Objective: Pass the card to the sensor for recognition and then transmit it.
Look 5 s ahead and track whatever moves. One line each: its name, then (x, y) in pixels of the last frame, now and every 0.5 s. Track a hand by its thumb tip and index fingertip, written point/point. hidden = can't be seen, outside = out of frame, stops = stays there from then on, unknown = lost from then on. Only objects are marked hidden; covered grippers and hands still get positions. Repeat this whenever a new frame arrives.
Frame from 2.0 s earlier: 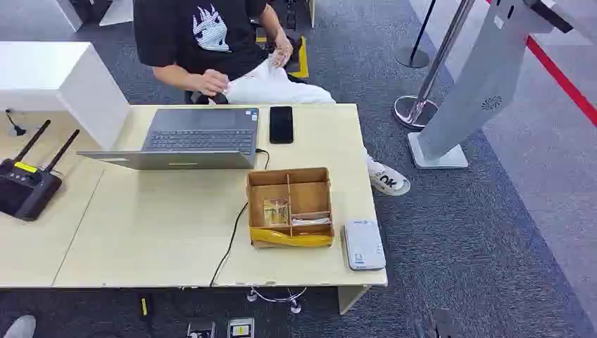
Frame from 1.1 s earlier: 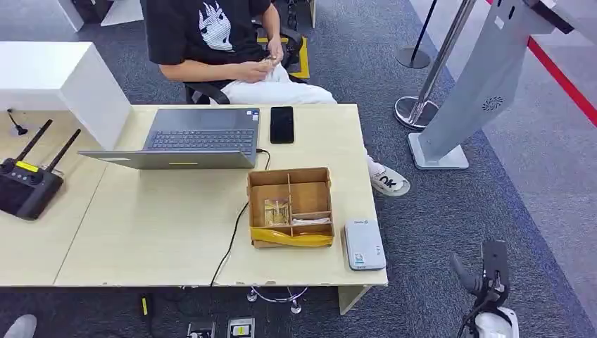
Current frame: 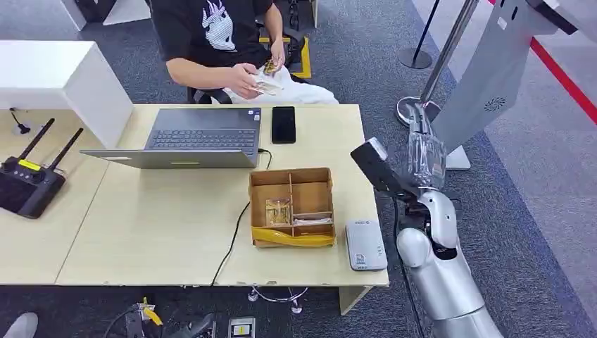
gold card in clear sleeve: (266, 86) (298, 117) (280, 140) (269, 152) (268, 149) hidden hidden (397, 202) (388, 219) (379, 232) (373, 242)
gold card in clear sleeve: (271, 68) (272, 68) (273, 69) (272, 69) (272, 69) hidden hidden (312, 176) (314, 201) (314, 218) (313, 219)
small stack of gold cards: (271, 68) (272, 68) (273, 69) (272, 69) (272, 69) hidden hidden (309, 56) (311, 56) (310, 59) (307, 69)
human hand on the left: (257, 72)/(261, 89) (292, 102)/(286, 113) (281, 122)/(268, 134) (270, 134)/(256, 147) (267, 131)/(257, 155) (276, 47)/(279, 55) (292, 107)/(298, 117) (309, 168)/(316, 178) (311, 196)/(316, 211) (310, 195)/(312, 211) (299, 107)/(298, 116)
human hand on the right: (273, 63)/(275, 70) (275, 63)/(277, 71) (277, 64)/(278, 74) (276, 64)/(278, 74) (276, 63)/(278, 74) (275, 54)/(274, 63) (290, 56)/(293, 63) (305, 58)/(312, 62) (307, 57)/(314, 62) (306, 58)/(312, 65) (304, 64)/(309, 74)
right robot hand: (382, 159)/(411, 105) (329, 147)/(356, 80) (277, 155)/(289, 79) (264, 163)/(268, 92) (260, 148)/(260, 133) (263, 149)/(261, 134) (328, 177)/(328, 166) (394, 205)/(395, 198) (383, 224)/(382, 215) (375, 237)/(373, 229) (373, 247)/(373, 237)
left robot hand: (211, 317)/(149, 312) (217, 312)/(154, 304) (220, 312)/(159, 303) (220, 315)/(158, 305) (218, 318)/(157, 307) (217, 320)/(157, 308) outside outside outside outside outside

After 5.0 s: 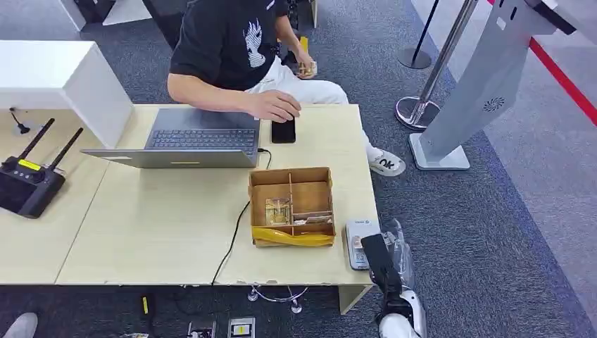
gold card in clear sleeve: (373, 242) (372, 242) (367, 179) (352, 129) (307, 67) (279, 49) (266, 59) (268, 62) (268, 62) (268, 62) hidden
small stack of gold cards: (307, 69) hidden hidden hidden (301, 63) (286, 61) (266, 59) (268, 62) (268, 62) (268, 62) hidden
human hand on the left: (299, 107)/(298, 116) (309, 106)/(309, 118) (339, 132)/(329, 147) (340, 132)/(333, 146) (306, 71)/(304, 82) (282, 53)/(283, 62) (268, 62)/(269, 69) (271, 64)/(271, 71) (271, 64)/(271, 72) (271, 64)/(271, 72) (281, 58)/(285, 66)
human hand on the right: (304, 64)/(309, 74) (299, 74)/(304, 81) (299, 76)/(304, 84) (300, 76)/(305, 84) (299, 64)/(303, 73) (285, 57)/(288, 66) (266, 56)/(269, 63) (269, 58)/(272, 64) (269, 58)/(272, 65) (269, 58)/(272, 65) (272, 57)/(277, 64)
right robot hand: (373, 247)/(373, 237) (373, 247)/(373, 237) (371, 185)/(370, 173) (351, 136)/(350, 123) (333, 160)/(347, 106) (321, 187)/(339, 119) (314, 215)/(328, 150) (310, 234)/(315, 171) (312, 233)/(316, 175) (317, 233)/(324, 181) (319, 235)/(325, 188)
left robot hand: outside outside outside (217, 322)/(154, 309) (225, 319)/(162, 303) stops

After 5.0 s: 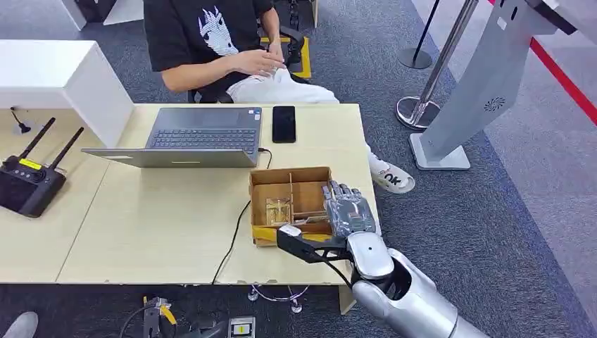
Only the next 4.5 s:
gold card in clear sleeve: hidden (277, 65) (280, 67) (281, 67) (281, 67) (281, 67) (284, 67) (289, 68) hidden hidden
gold card in clear sleeve: (313, 219) (313, 219) (313, 219) (316, 216) (322, 209) (326, 194) (317, 150) (279, 133) hidden hidden
small stack of gold cards: hidden (277, 65) (280, 67) (281, 67) (281, 67) (281, 67) (284, 67) (289, 68) hidden hidden
human hand on the left: (281, 58)/(285, 66) (285, 168)/(277, 179) (286, 170)/(278, 179) (286, 171)/(278, 179) (286, 170)/(278, 179) (288, 164)/(280, 178) (292, 137)/(285, 168) (278, 124)/(268, 148) (281, 98)/(274, 116) (284, 72)/(280, 83)
human hand on the right: (272, 57)/(277, 64) (277, 62)/(281, 71) (280, 62)/(284, 72) (282, 63)/(286, 72) (282, 63)/(286, 72) (283, 63)/(287, 72) (285, 63)/(289, 72) (288, 63)/(293, 72) (284, 60)/(288, 68) (279, 57)/(283, 63)
right robot hand: (319, 235)/(325, 188) (318, 233)/(321, 189) (315, 227)/(317, 201) (318, 220)/(319, 202) (325, 213)/(326, 195) (333, 193)/(332, 178) (332, 139)/(325, 133) (301, 133)/(299, 122) (359, 150)/(375, 146) (418, 167)/(451, 170)
left robot hand: (226, 322)/(161, 303) (227, 321)/(163, 300) (227, 321)/(163, 300) (227, 321)/(163, 300) (227, 321)/(163, 300) (227, 321)/(164, 300) (230, 319)/(168, 297) (236, 315)/(177, 291) (234, 319)/(174, 296) (231, 323)/(171, 302)

